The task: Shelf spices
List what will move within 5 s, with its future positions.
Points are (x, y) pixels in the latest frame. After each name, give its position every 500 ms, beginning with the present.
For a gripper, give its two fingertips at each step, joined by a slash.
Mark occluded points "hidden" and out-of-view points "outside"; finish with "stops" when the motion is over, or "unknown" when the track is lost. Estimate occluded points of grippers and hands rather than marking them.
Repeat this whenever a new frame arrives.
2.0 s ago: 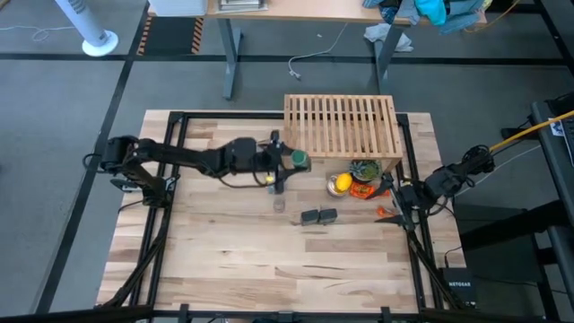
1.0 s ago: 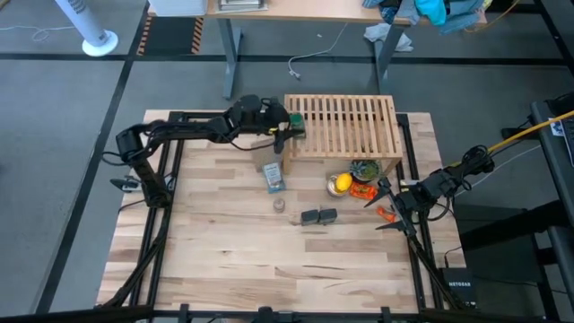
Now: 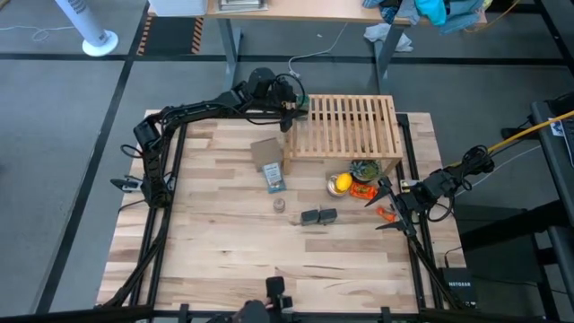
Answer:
robot's left gripper: (305, 104)/(307, 113) (308, 102)/(311, 116) (312, 92)/(316, 106) (309, 79)/(314, 94) (290, 129)/(291, 145) (275, 184)/(276, 197) (261, 195)/(266, 205) (269, 223)/(274, 232) (280, 239)/(284, 248) (282, 237)/(286, 245) (282, 231)/(287, 240)
robot's right gripper: (377, 229)/(366, 208) (377, 229)/(366, 208) (379, 232)/(366, 210) (386, 238)/(371, 218) stops

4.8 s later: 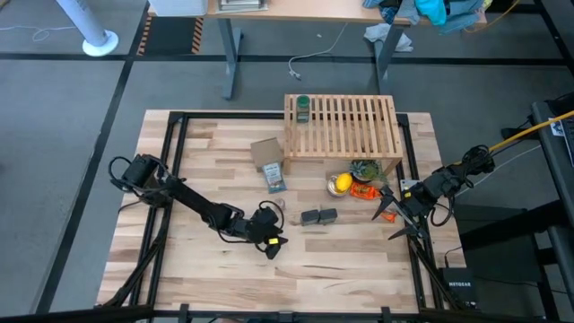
robot's left gripper: (284, 233)/(288, 241) (279, 231)/(284, 239) (263, 223)/(267, 228) (266, 219)/(271, 224) (266, 219)/(271, 224) (267, 219)/(271, 225) (270, 211)/(275, 216) (271, 207)/(278, 219) (270, 196)/(281, 210) (278, 190)/(288, 205) (281, 190)/(291, 204)

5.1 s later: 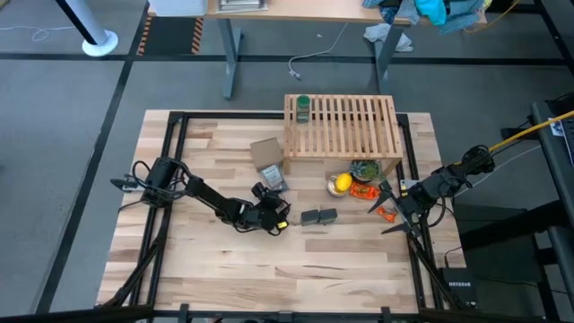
small clear shaker: (281, 205) (282, 207) (283, 209) (287, 196) (291, 182) (289, 154) (293, 136) (301, 135) stops
blue snack packet: (274, 179) (277, 184) (280, 189) stops
robot's left gripper: (283, 192)/(291, 204) (287, 201)/(292, 209) (288, 202)/(293, 211) (293, 201)/(297, 210) (301, 173)/(305, 184) (299, 142)/(299, 152) (308, 132)/(307, 141) (312, 132)/(311, 141) (311, 133)/(311, 143) (312, 130)/(314, 144) (314, 126)/(316, 141)

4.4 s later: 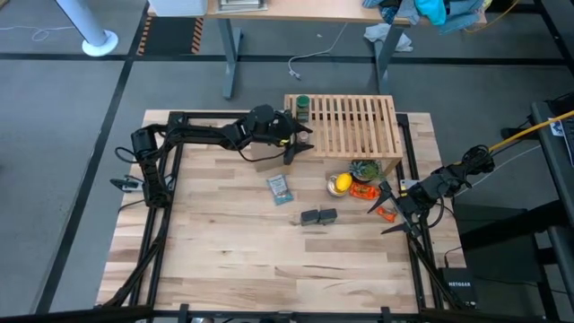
dark green spice tin: (309, 217) (309, 217) (309, 217) (309, 217) (309, 217) (309, 217) (310, 217) (311, 217) (313, 214) (324, 199) (339, 169)
robot's left gripper: (312, 131)/(314, 145) (314, 127)/(315, 141) (317, 126)/(318, 142) (304, 164)/(305, 181) (298, 208)/(301, 224) (299, 207)/(306, 226) (307, 203)/(315, 224) (308, 203)/(317, 221) (315, 206)/(317, 213) (328, 194)/(330, 201) (344, 162)/(346, 170)

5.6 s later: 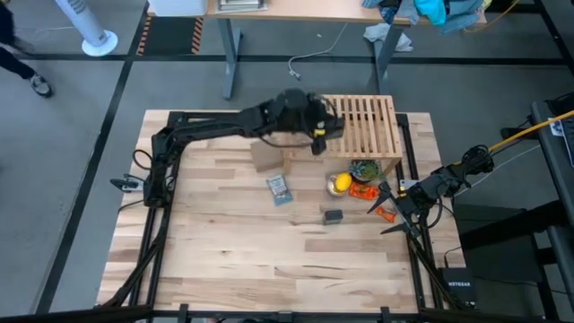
green-lidded spice jar: hidden hidden hidden hidden hidden (271, 127) hidden hidden (247, 122) stops
dark green spice tin: (335, 127) (341, 130) (347, 133) (353, 139) (356, 143) stops
robot's left gripper: (338, 119)/(340, 126) (332, 109)/(334, 115) (336, 110)/(338, 119) (336, 111)/(337, 118) (335, 111)/(336, 118) (337, 111)/(337, 119) (338, 113)/(338, 120) (335, 122)/(335, 131) (332, 130)/(337, 151) (288, 139)/(295, 162) (241, 126)/(252, 146)

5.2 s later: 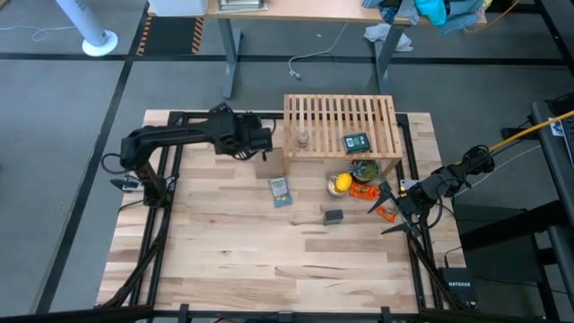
robot's left gripper: (229, 114)/(241, 132) (206, 116)/(219, 130) (228, 107)/(240, 121) (238, 110)/(248, 124) (241, 118)/(249, 132) (242, 127)/(247, 134) (245, 129)/(248, 136) (241, 127)/(244, 134) (240, 125)/(244, 133) (247, 111)/(251, 119) (244, 101)/(249, 109)

